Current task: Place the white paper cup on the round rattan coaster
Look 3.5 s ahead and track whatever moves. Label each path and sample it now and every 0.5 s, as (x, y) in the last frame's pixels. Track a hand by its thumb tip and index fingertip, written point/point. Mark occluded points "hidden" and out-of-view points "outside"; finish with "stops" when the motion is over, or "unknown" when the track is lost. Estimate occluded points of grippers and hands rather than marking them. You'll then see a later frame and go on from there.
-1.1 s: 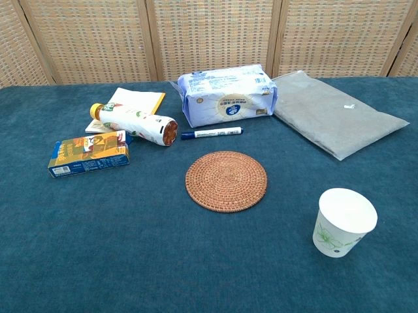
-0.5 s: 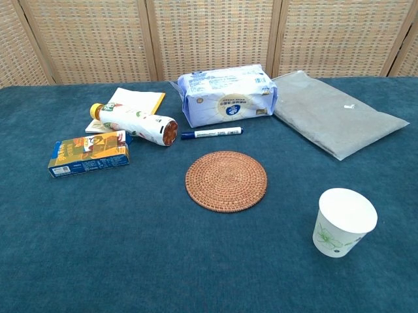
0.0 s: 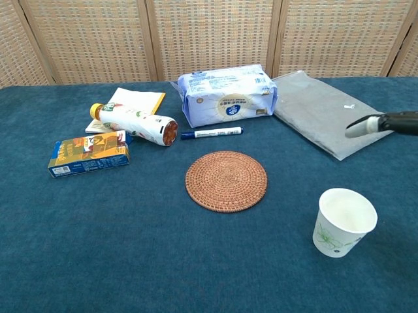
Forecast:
white paper cup: (344, 222) (344, 222) (336, 220) (285, 160) (236, 160) (226, 161) stops
robot hand: (417, 218)/(346, 134) (378, 245)/(304, 181) (332, 231)/(303, 203) (278, 166)/(260, 143) (226, 164)/(214, 143) (234, 162)/(200, 117) (297, 142)/(254, 73) (379, 131)/(336, 51)

